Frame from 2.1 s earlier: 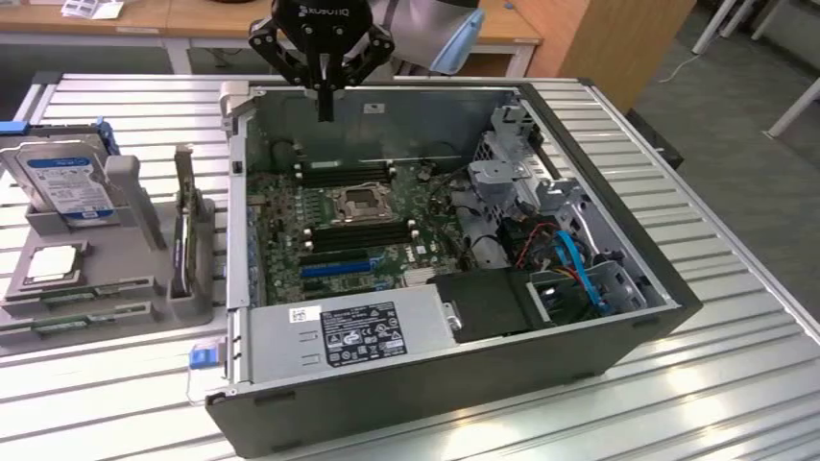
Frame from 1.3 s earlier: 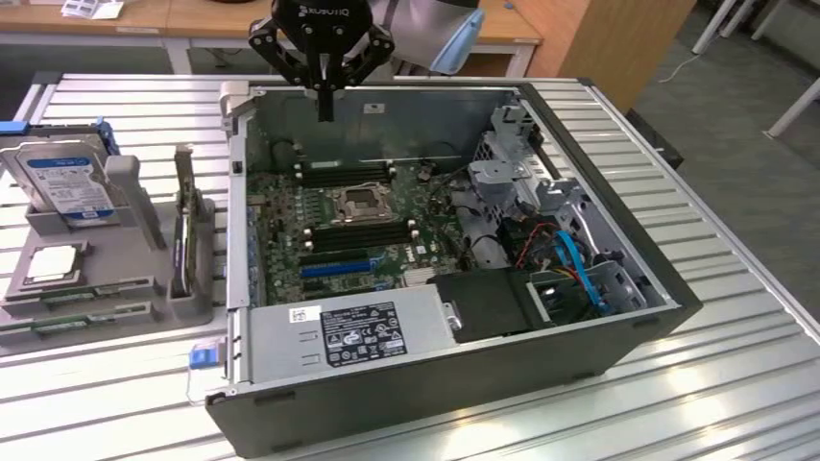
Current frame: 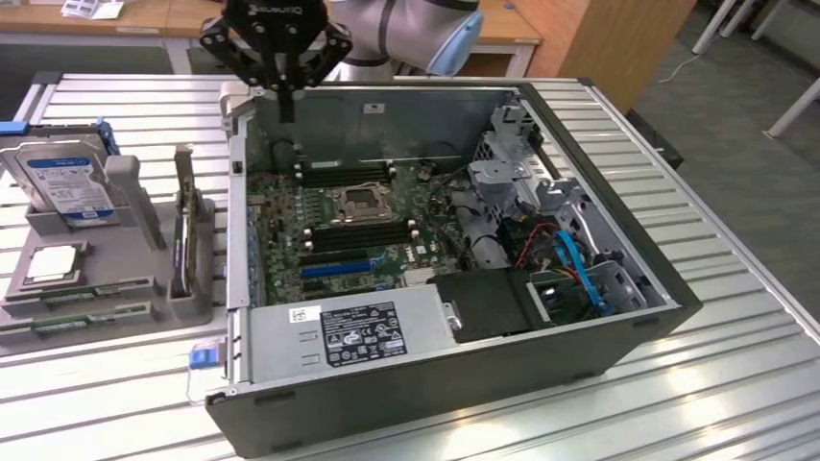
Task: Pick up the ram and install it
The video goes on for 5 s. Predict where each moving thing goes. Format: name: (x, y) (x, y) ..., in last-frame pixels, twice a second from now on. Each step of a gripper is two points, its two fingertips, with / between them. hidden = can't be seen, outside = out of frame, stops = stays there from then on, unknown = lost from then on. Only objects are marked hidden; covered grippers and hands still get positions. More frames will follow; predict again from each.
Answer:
gripper: (288, 117)/(287, 117) (270, 118)/(269, 118) (249, 118)/(248, 118) (225, 120)/(224, 120) (200, 121)/(199, 121) (174, 122)/(173, 122) (147, 124)/(147, 124) (121, 126)/(120, 126) (92, 127)/(92, 127) (64, 129)/(63, 129) (49, 130)/(48, 130)

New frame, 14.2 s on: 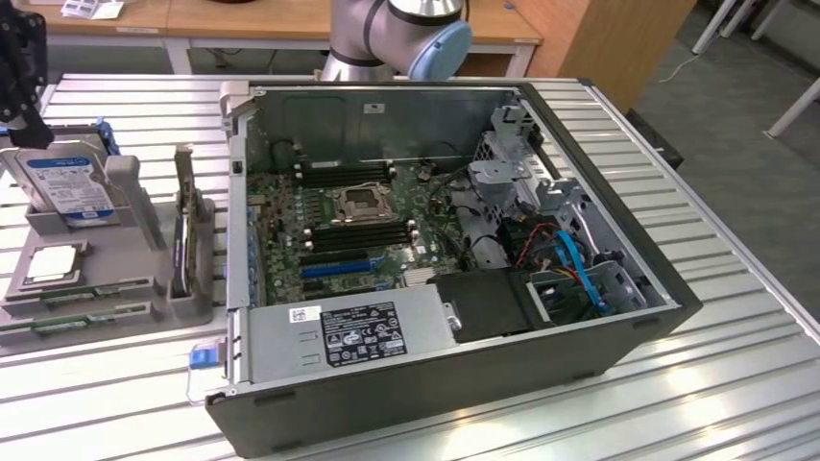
gripper: (40, 142)/(40, 142) (40, 142)/(39, 143) (40, 143)/(40, 144) (39, 144)/(39, 144) (39, 144)/(39, 144) (43, 150)/(42, 151) (47, 159)/(47, 159) (51, 168)/(50, 169) (51, 187)/(50, 187) (48, 211)/(48, 212) (46, 236)/(46, 236)

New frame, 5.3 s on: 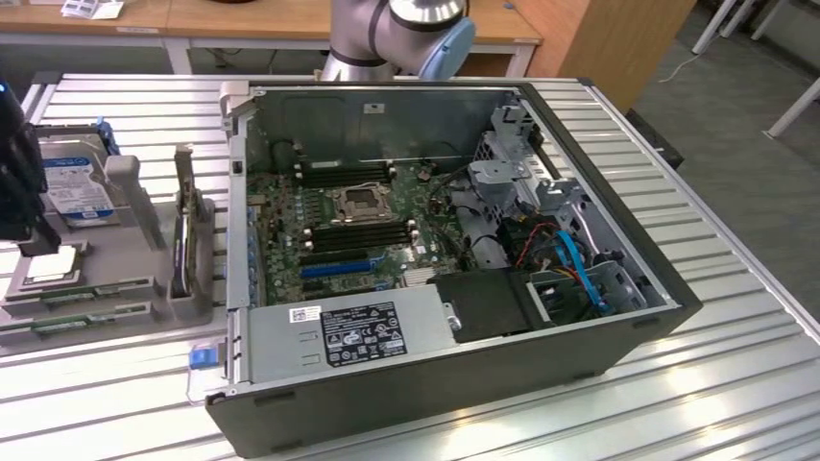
gripper: (47, 247)/(46, 248) (51, 253)/(51, 254) (56, 259)/(56, 260) (60, 265)/(60, 265) (64, 270)/(64, 271) (69, 276)/(69, 276) (71, 279)/(71, 279) (72, 279)/(72, 280) (75, 277)/(75, 277) stops

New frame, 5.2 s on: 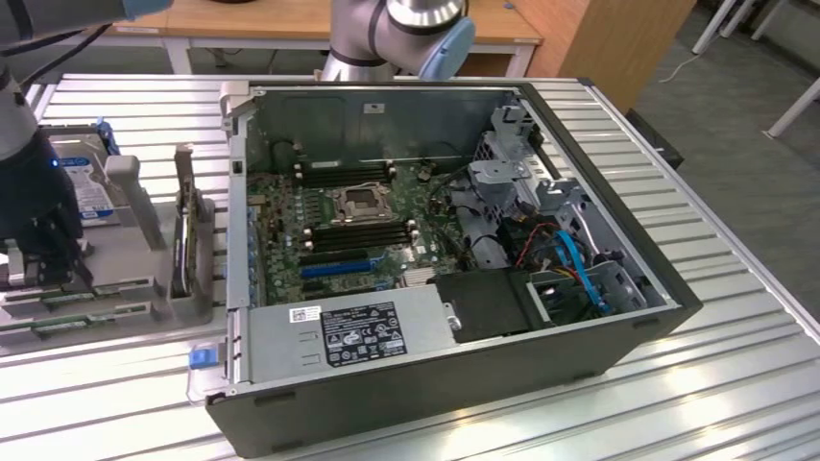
gripper: (80, 284)/(80, 284) (84, 289)/(84, 289) (87, 293)/(87, 294) (91, 298)/(91, 298) (92, 300)/(92, 301) (83, 302)/(82, 302) (64, 304)/(64, 305) stops

